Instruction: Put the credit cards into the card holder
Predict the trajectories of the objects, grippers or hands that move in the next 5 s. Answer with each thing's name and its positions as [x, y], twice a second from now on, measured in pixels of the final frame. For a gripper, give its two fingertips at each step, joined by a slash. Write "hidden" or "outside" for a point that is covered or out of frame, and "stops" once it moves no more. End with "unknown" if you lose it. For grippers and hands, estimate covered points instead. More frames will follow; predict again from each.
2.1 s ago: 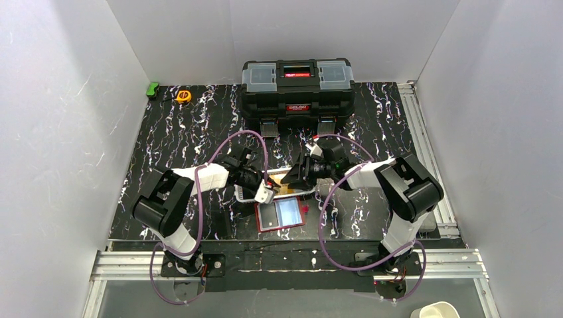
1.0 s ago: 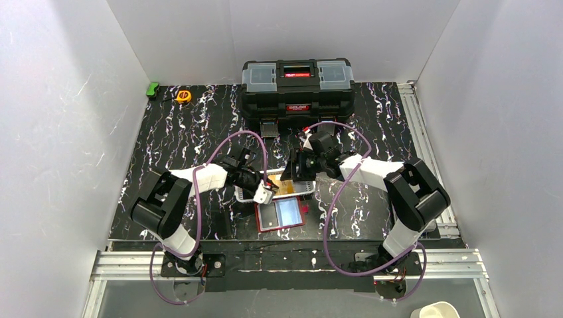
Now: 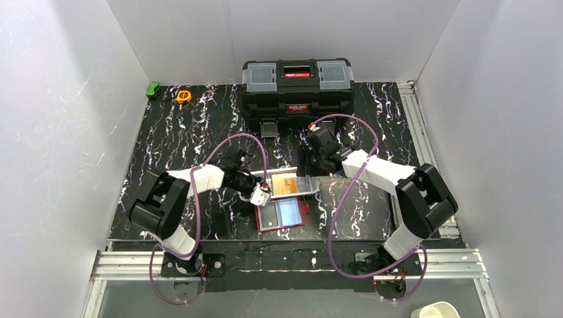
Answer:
left gripper: [269, 187]/[267, 192] [270, 185]/[268, 191] [271, 184]/[269, 189] [270, 183]/[268, 188] [268, 182]/[267, 188] [270, 181]/[269, 188] [272, 182]/[271, 188] [271, 182]/[269, 189] [269, 183]/[267, 189] [246, 169]/[242, 175] [222, 155]/[216, 162]
right gripper: [298, 176]/[307, 177] [288, 178]/[300, 179] [278, 180]/[292, 182] [281, 177]/[296, 179] [285, 174]/[300, 177] [281, 175]/[296, 179] [278, 177]/[293, 180] [274, 178]/[289, 182] [271, 179]/[286, 183] [263, 177]/[275, 179] [254, 174]/[264, 175]

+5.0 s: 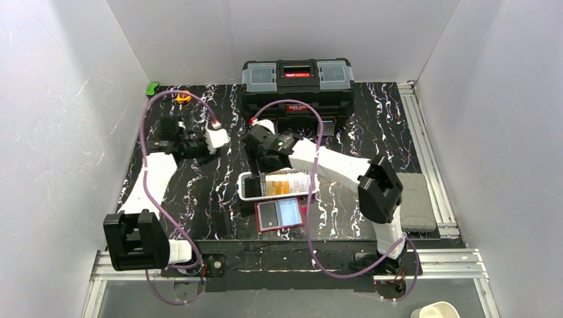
left gripper: [220, 154]/[214, 161] [205, 160]/[193, 171] [199, 160]/[184, 173] [200, 161]/[185, 173] [201, 161]/[185, 174] [201, 163]/[185, 177] [201, 164]/[185, 179] [201, 166]/[185, 181] stops
right gripper: [253, 174]/[263, 175] [249, 180]/[259, 181] [247, 186]/[258, 188] [249, 190]/[259, 191] [250, 190]/[260, 191] [251, 189]/[262, 190] [254, 188]/[265, 188] [258, 187]/[270, 186] [262, 185]/[275, 185] [265, 184]/[278, 184] [267, 187]/[279, 185]

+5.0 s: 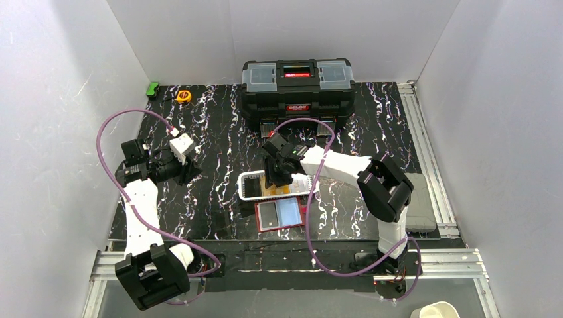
orange credit card: [273, 185] [273, 185] [272, 185] [270, 185] [269, 185] [267, 185] [264, 185] [262, 185] [258, 186] [254, 186] [253, 186]
right gripper: [267, 187]/[279, 185] [267, 187]/[279, 186] [268, 188]/[280, 186] [267, 188]/[278, 186] [265, 187]/[275, 186] [262, 187]/[272, 187] [258, 187]/[268, 187] [256, 186]/[265, 186] [252, 184]/[262, 184] stops

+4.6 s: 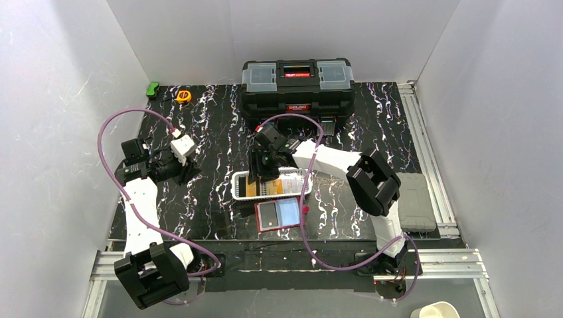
left gripper: [201, 170]/[186, 184] [202, 171]/[186, 185] [203, 172]/[187, 185] [204, 173]/[188, 186] [205, 172]/[188, 186] [206, 171]/[187, 185] [206, 173]/[187, 186] [206, 174]/[187, 186] [208, 178]/[189, 189] stops

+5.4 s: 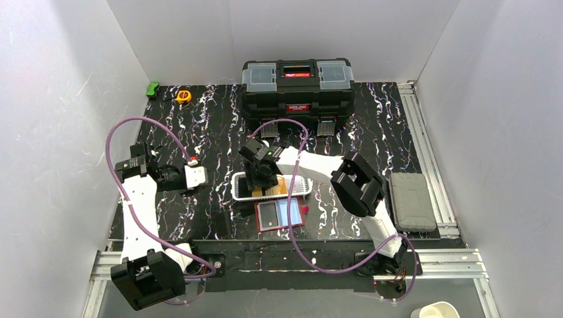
left gripper: [206, 183]/[193, 193] [206, 183]/[193, 193] [206, 183]/[193, 193] [210, 184]/[197, 194] [218, 184]/[208, 194] [234, 184]/[226, 195] [240, 184]/[233, 195] [244, 182]/[237, 195] [248, 183]/[242, 195] [251, 184]/[245, 194] [253, 187]/[248, 194]
right gripper: [250, 190]/[265, 190] [253, 191]/[264, 190] [252, 192]/[263, 191] [253, 190]/[264, 190] [262, 188]/[271, 187] [268, 184]/[275, 183] [265, 183]/[273, 182] [263, 185]/[270, 184] stops

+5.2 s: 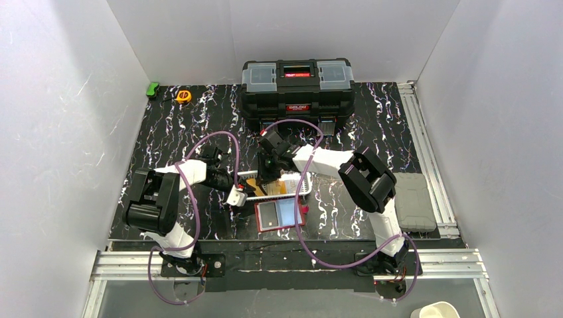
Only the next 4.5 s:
orange credit card: [255, 186] [255, 179] [255, 161] [258, 138] [260, 142] [260, 142] [263, 145] [278, 164] [301, 211] [304, 207]
left gripper: [254, 188]/[249, 194] [253, 181]/[249, 186] [252, 161]/[250, 165] [252, 137]/[252, 140] [253, 140]/[253, 142] [255, 140]/[254, 142] [255, 141]/[255, 146] [249, 156]/[251, 174] [250, 202]/[244, 216] [261, 208]/[255, 219]
right gripper: [259, 183]/[267, 182] [262, 176]/[272, 176] [270, 163]/[284, 168] [278, 149]/[297, 162] [279, 141]/[278, 161] [270, 141]/[267, 147] [267, 143]/[268, 145] [280, 161]/[281, 164] [302, 205]/[303, 208] [305, 203]/[306, 206]

